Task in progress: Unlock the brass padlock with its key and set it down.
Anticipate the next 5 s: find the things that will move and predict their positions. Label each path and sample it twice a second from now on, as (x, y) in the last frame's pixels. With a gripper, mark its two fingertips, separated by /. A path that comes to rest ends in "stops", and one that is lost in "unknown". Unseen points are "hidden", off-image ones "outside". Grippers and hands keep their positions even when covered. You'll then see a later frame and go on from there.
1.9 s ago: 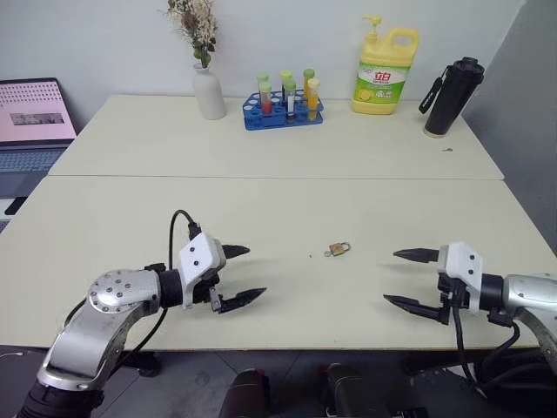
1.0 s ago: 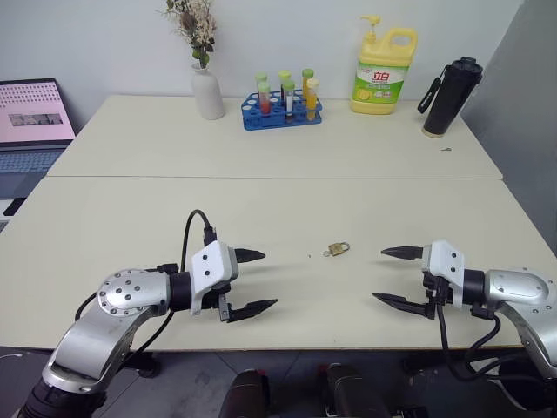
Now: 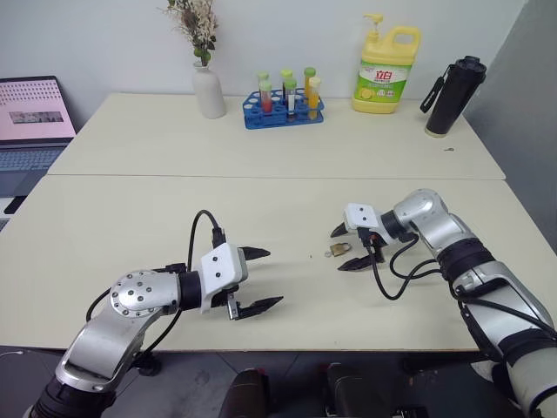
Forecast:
brass padlock: (339, 249) (339, 249) (342, 240) (346, 230) (340, 216) (338, 214) (338, 215) (339, 214) (338, 218) stops
small silver key: (328, 253) (328, 253) (332, 241) (335, 228) (328, 215) (326, 212) (326, 215) (328, 213) (326, 218) stops
left gripper: (271, 253)/(284, 297) (269, 253)/(283, 298) (280, 234)/(295, 276) (292, 214)/(307, 253) (307, 197)/(321, 232) (321, 207)/(325, 218) (326, 214)/(327, 217) (328, 212)/(328, 216) (326, 216)/(326, 219) (328, 217)/(328, 219) (329, 211)/(333, 221)
right gripper: (330, 236)/(337, 269) (330, 245)/(334, 260) (335, 239)/(339, 242) (339, 234)/(343, 223) (333, 222)/(337, 208) (331, 219)/(334, 205) (331, 220)/(334, 206) (332, 219)/(335, 206) (331, 224)/(333, 209) stops

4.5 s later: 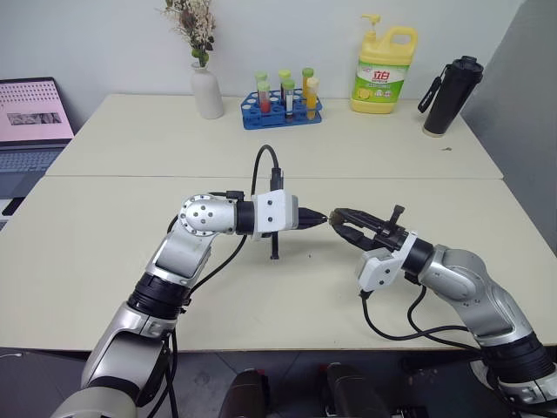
brass padlock: (338, 219) (338, 219) (339, 219) (339, 219) (342, 219) (344, 219) (347, 219) (344, 230) (344, 239) (341, 247) (334, 255)
left gripper: (328, 217)/(328, 219) (329, 211)/(333, 221) (330, 206)/(338, 223) (334, 204)/(343, 220) (337, 208)/(344, 221) (340, 212)/(345, 222) (344, 216)/(347, 223) (342, 227)/(344, 235) (344, 236)/(346, 245) (341, 244)/(343, 252) (334, 252)/(337, 258)
right gripper: (332, 225)/(334, 210) (332, 225)/(334, 210) (332, 225)/(334, 210) (332, 226)/(333, 210) (341, 229)/(340, 223) (350, 232)/(348, 236) (354, 233)/(352, 241) (352, 231)/(352, 234) (349, 235)/(349, 240) (353, 237)/(350, 254) (360, 241)/(351, 275)

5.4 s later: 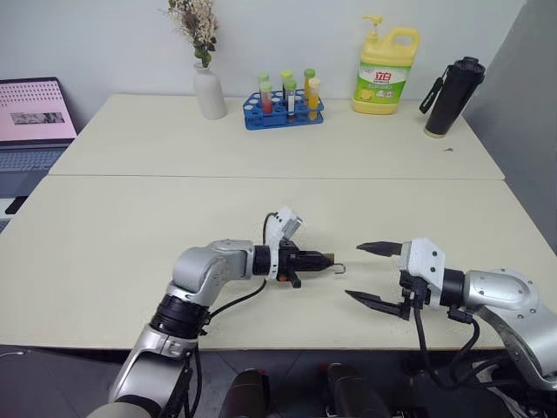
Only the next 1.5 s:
left gripper: (331, 259)/(333, 264) (303, 251)/(309, 269) (275, 243)/(284, 275) (259, 239)/(270, 278)
right gripper: (356, 247)/(345, 290) (362, 248)/(351, 290) (369, 248)/(357, 289) (372, 248)/(361, 289)

